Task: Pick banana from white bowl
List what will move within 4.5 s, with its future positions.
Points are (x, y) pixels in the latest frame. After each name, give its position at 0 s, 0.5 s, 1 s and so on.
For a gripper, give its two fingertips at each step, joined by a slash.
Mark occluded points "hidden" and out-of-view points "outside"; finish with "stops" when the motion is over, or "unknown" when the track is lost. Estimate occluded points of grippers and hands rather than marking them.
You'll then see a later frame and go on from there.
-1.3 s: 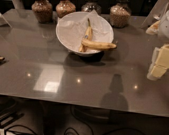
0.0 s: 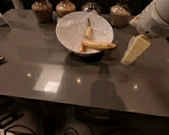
robot gripper with beige fingers: (125, 64)/(123, 60) (112, 56)/(111, 52) (100, 47)/(98, 44) (91, 47)/(90, 43) (84, 46)/(83, 42) (85, 47)/(85, 41) (86, 50)/(86, 43) (89, 49)/(89, 42) (90, 50)/(91, 43) (92, 50)/(92, 44)

